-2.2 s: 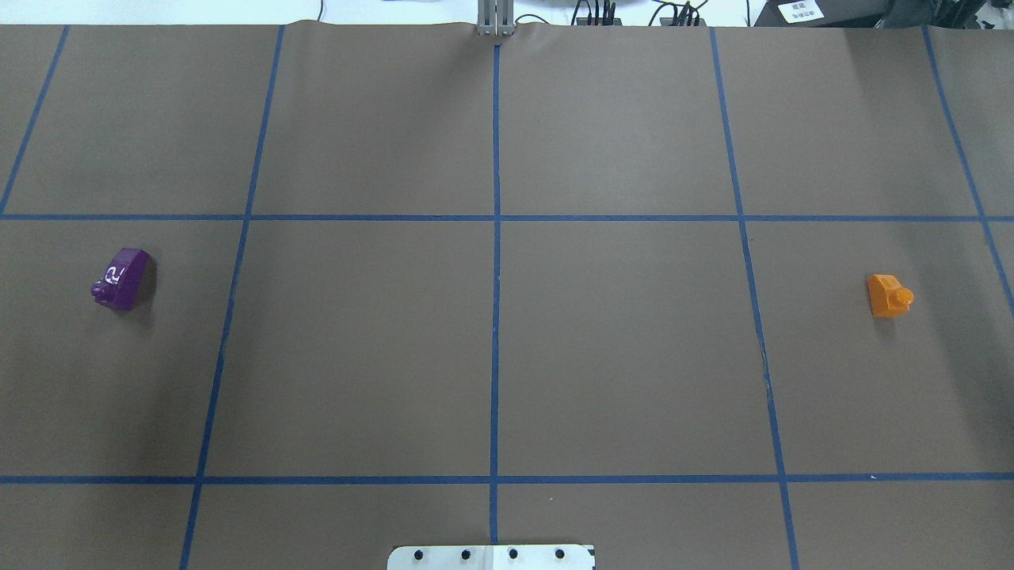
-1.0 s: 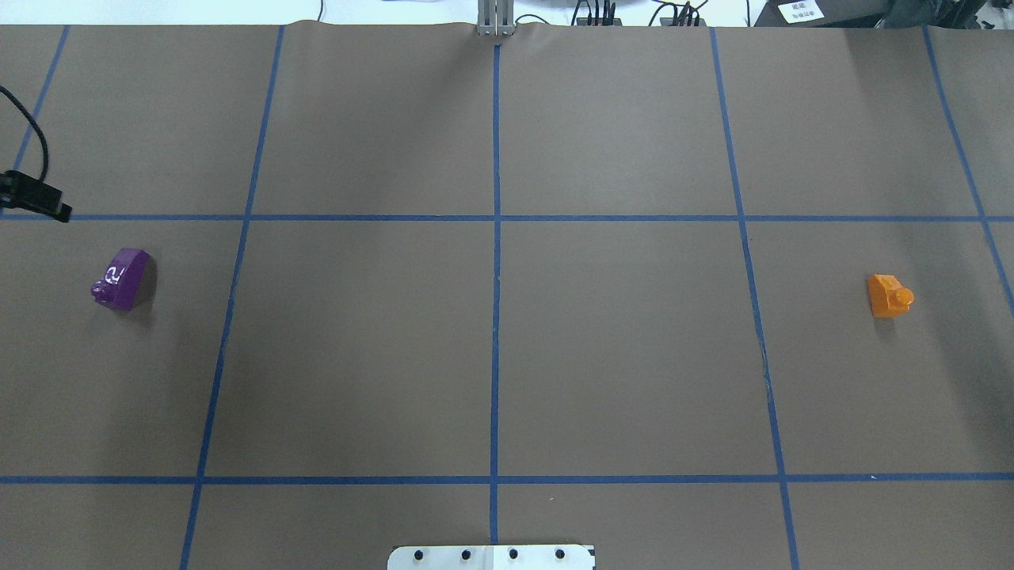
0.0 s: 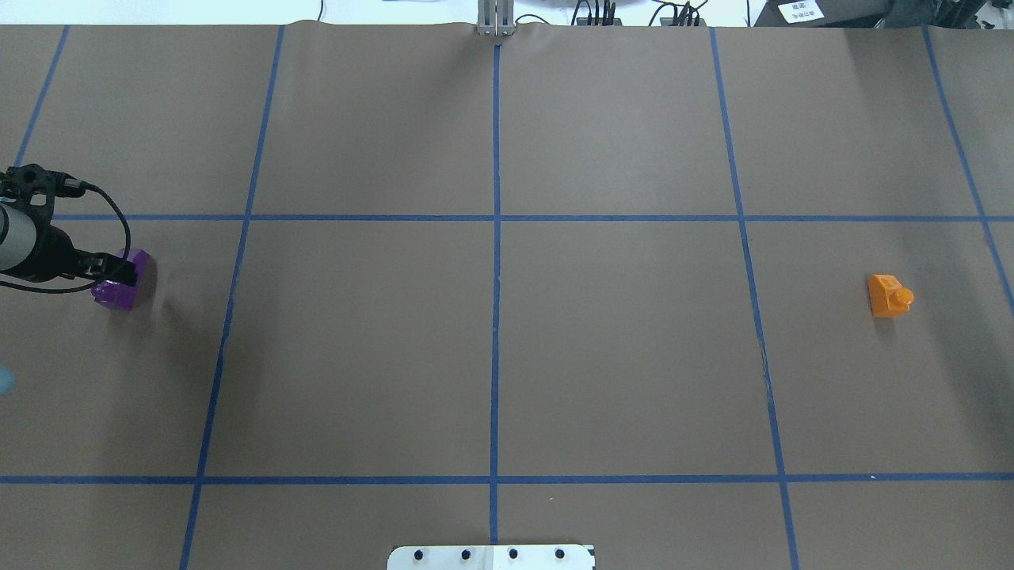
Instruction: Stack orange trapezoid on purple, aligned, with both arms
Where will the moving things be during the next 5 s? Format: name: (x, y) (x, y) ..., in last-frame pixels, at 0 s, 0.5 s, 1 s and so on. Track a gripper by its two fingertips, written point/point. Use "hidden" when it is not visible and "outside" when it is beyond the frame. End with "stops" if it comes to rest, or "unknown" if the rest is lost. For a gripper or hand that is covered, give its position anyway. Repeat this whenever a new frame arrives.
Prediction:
purple trapezoid block: (122, 279) (123, 279) (128, 282) (207, 260) (381, 229) (466, 243) (499, 250) stops
robot's left gripper: (76, 271)/(133, 278) (91, 278)/(131, 283) (118, 285)/(138, 287) (203, 239)/(226, 241) (381, 223)/(404, 227) (459, 239)/(480, 244) (491, 248)/(511, 254) (490, 250)/(509, 259) (479, 236)/(519, 258) (467, 209)/(519, 231) (437, 172)/(495, 191)
robot's right gripper: outside outside outside outside outside outside (1008, 187)/outside (1004, 182)/outside (1000, 179)/outside (908, 198)/(967, 201) (870, 262)/(928, 265)

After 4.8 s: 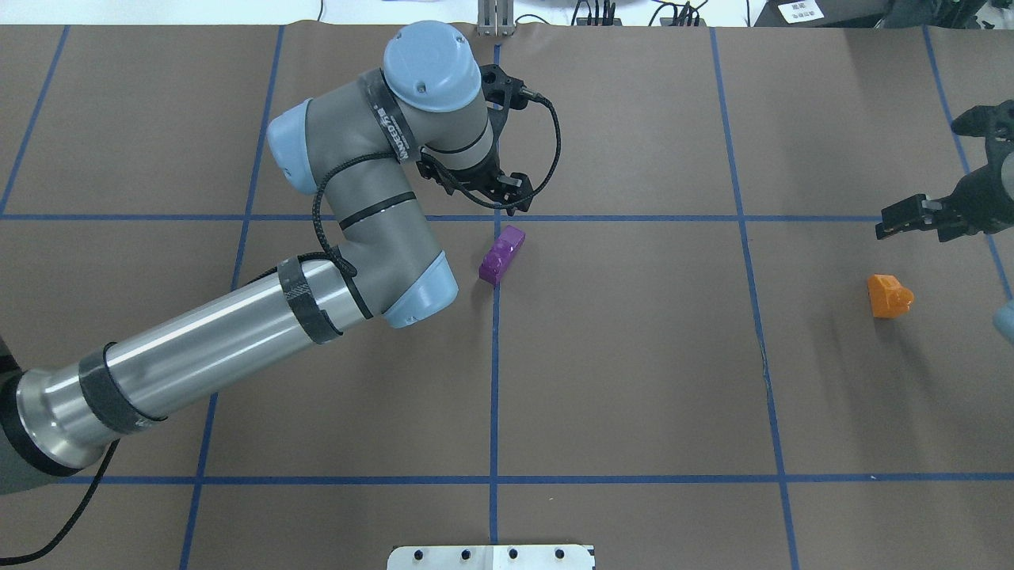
orange trapezoid block: (889, 296) (889, 296) (889, 296) (889, 296) (889, 296) (857, 245) (728, 210) (578, 180) (531, 219) (503, 244) (485, 246)
robot's left gripper: (454, 188)/(509, 208) (417, 166)/(476, 185) (402, 168)/(462, 186) (396, 169)/(456, 187) (392, 172)/(451, 190) (346, 169)/(405, 187) (214, 165)/(273, 185) (104, 164)/(166, 185) (84, 167)/(146, 188) stops
robot's right gripper: (876, 235)/(934, 238) (870, 283)/(929, 285) (869, 296)/(925, 298) (866, 306)/(911, 307) (868, 306)/(889, 307) (839, 256)/(860, 259) (718, 180)/(740, 185) (553, 179)/(574, 190) (518, 224)/(535, 239) (484, 243)/(500, 257) (474, 251)/(490, 265)

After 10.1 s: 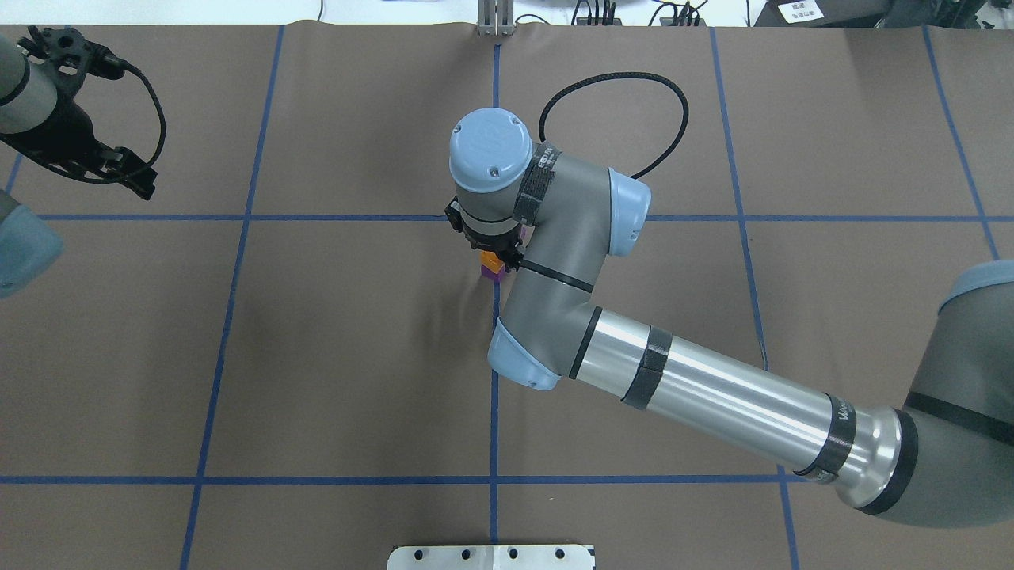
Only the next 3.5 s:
robot's left gripper: (86, 172)/(148, 193) (86, 172)/(148, 193) (21, 163)/(79, 189) outside outside outside outside outside
robot's right gripper: (477, 246)/(508, 266) (466, 205)/(514, 240) (600, 164)/(659, 194) (843, 166)/(907, 173) (1004, 198)/outside outside outside outside

